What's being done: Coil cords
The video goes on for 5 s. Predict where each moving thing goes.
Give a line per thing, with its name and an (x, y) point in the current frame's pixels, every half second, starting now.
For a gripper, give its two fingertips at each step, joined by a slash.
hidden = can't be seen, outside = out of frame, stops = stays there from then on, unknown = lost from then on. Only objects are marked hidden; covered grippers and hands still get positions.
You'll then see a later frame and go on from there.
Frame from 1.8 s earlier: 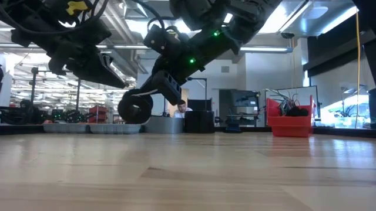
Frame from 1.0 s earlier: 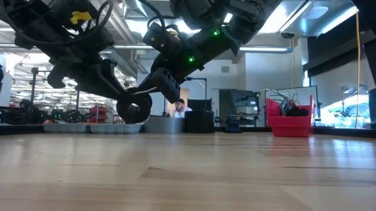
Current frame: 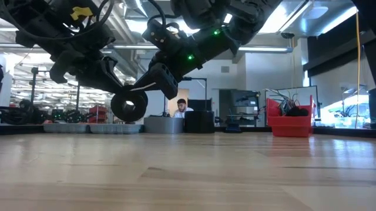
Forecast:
black spool: (129, 104) (130, 104) (127, 107) (129, 104) (132, 101) (134, 96) (138, 84) (143, 73) (129, 67) (120, 69) (121, 70)
white cord: (132, 102) (132, 102) (128, 107) (130, 104) (132, 100) (134, 96) (138, 85) (143, 74) (132, 69) (124, 69) (119, 76)
robot's left gripper: (127, 92)/(126, 92) (127, 92)/(127, 92) (124, 94)/(124, 95) (129, 88)/(129, 88) (129, 89)/(128, 89) (130, 87)/(130, 87) (130, 87)/(130, 87) (134, 65)/(134, 65) (122, 44)/(122, 44) (115, 59)/(115, 59) (113, 64)/(113, 64)
robot's right gripper: (131, 88)/(131, 87) (132, 87)/(135, 87) (147, 58)/(152, 59) (145, 77)/(149, 75) (152, 89)/(156, 89) (155, 102)/(158, 101) (151, 71)/(151, 71) (153, 78)/(153, 78) (169, 92)/(169, 92) (182, 78)/(182, 78) (127, 16)/(128, 17)

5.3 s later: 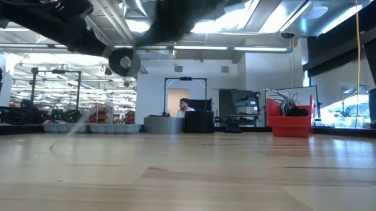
black spool: (125, 62) (117, 55) (116, 55) (116, 57) (116, 59) (118, 55) (121, 47) (119, 49) (119, 55) (120, 58) (119, 59)
white cord: (116, 77) (123, 56) (153, 83) (171, 101) (174, 102) (172, 100) (170, 94) (178, 88) (155, 91) (150, 99) (170, 108)
robot's left gripper: (116, 55)/(116, 55) (110, 49)/(110, 49) (110, 49)/(109, 49) (110, 51)/(110, 51) (110, 52)/(110, 52) (110, 52)/(110, 52) (114, 41)/(114, 41) (111, 47)/(111, 47) (112, 51)/(112, 51) stops
robot's right gripper: (135, 46)/(135, 47) (202, 77)/(205, 75) (165, 67)/(171, 67) (136, 67)/(144, 67) (139, 72)/(144, 71) (130, 40)/(130, 40) (141, 68)/(141, 68) (182, 59)/(182, 59) (123, 16)/(123, 16) (177, 65)/(177, 65) (193, 79)/(196, 76)

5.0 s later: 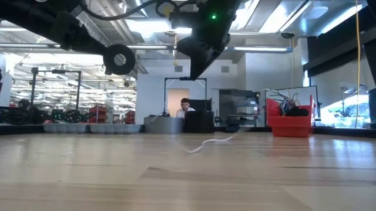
black spool: (119, 59) (114, 55) (113, 52) (116, 50) (120, 49) (123, 53) (121, 57) (120, 57) (118, 57) (118, 61) (118, 61)
white cord: (170, 108) (174, 119) (177, 125) (178, 122) (178, 121) (174, 122) (177, 120) (185, 120) (194, 120) (183, 125) (189, 125)
robot's left gripper: (111, 53)/(111, 53) (108, 48)/(108, 48) (108, 48)/(107, 48) (108, 48)/(107, 48) (114, 41)/(114, 41) (113, 49)/(113, 49) (113, 50)/(113, 50) (113, 48)/(113, 48) (111, 51)/(111, 51) stops
robot's right gripper: (193, 79)/(196, 76) (145, 65)/(151, 65) (127, 88)/(133, 86) (144, 78)/(145, 78) (107, 29)/(107, 29) (108, 41)/(108, 41) (97, 26)/(98, 26) (118, 50)/(118, 50) (158, 37)/(158, 37) outside (168, 73)/(168, 73)

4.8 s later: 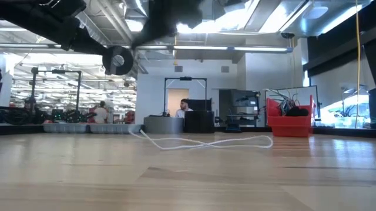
black spool: (118, 60) (117, 61) (117, 61) (117, 61) (117, 63) (117, 60) (117, 54) (117, 55) (119, 44) (123, 42) (125, 42)
white cord: (179, 129) (203, 120) (178, 116) (147, 119) (146, 127) (136, 130) (133, 131) (133, 131) (144, 124) (145, 127) (144, 128)
robot's left gripper: (110, 53)/(110, 53) (110, 54)/(110, 54) (110, 54)/(110, 54) (110, 54)/(110, 54) (109, 56)/(109, 56) (110, 54)/(110, 54) (112, 48)/(112, 48) (111, 48)/(111, 48) (112, 46)/(112, 46) (115, 41)/(115, 41) (115, 42)/(115, 42)
robot's right gripper: (133, 45)/(133, 45) (186, 48)/(186, 48) outside outside (141, 18)/(146, 14) (136, 61)/(143, 60) (124, 64)/(131, 66) (132, 70)/(132, 70) (123, 9)/(124, 10) (111, 3)/(111, 3) (135, 57)/(139, 57)

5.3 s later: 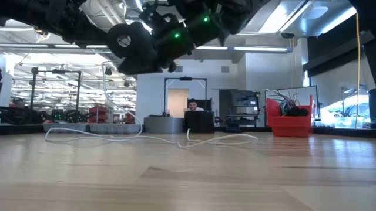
black spool: (125, 42) (123, 43) (123, 43) (123, 48) (124, 46) (124, 35) (118, 40) (121, 40) (122, 40) (117, 54) (120, 45)
white cord: (144, 128) (143, 128) (143, 128) (147, 129) (146, 127) (146, 127) (147, 126) (149, 127) (155, 127) (157, 127) (153, 128)
robot's left gripper: (115, 42)/(115, 42) (115, 43)/(115, 43) (115, 43)/(115, 43) (114, 45)/(114, 44) (114, 46)/(114, 46) (117, 37)/(117, 37) (107, 33)/(107, 33) (114, 57)/(114, 57) (113, 31)/(113, 31) (108, 51)/(108, 51) (111, 43)/(111, 43)
robot's right gripper: (117, 68)/(124, 71) (110, 59)/(116, 64) (113, 61)/(116, 63) (144, 73)/(144, 73) (123, 8)/(123, 8) (111, 32)/(111, 33) (164, 46)/(164, 46) outside (171, 64)/(171, 64) (158, 24)/(159, 24) (131, 14)/(131, 14)

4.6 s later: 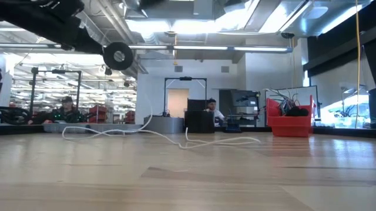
black spool: (118, 56) (121, 42) (117, 50) (120, 49) (117, 52) (116, 57) (117, 61) (125, 62) (127, 53) (126, 52) (130, 52)
white cord: (155, 127) (153, 129) (161, 128) (159, 129) (163, 128) (169, 128) (170, 127) (169, 127) stops
robot's left gripper: (108, 53)/(108, 53) (111, 42)/(111, 42) (109, 48)/(109, 48) (111, 60)/(111, 60) (109, 47)/(109, 47) (109, 56)/(109, 56) (109, 56)/(109, 56) (115, 53)/(115, 53) (117, 42)/(117, 42) stops
robot's right gripper: (139, 9)/(139, 9) (153, 42)/(153, 42) (181, 50)/(181, 50) outside (187, 55)/(188, 55) (197, 67)/(199, 65) (185, 68)/(188, 65) (155, 62)/(160, 59) (145, 60)/(150, 58) (150, 68)/(151, 68) (119, 28)/(119, 28)

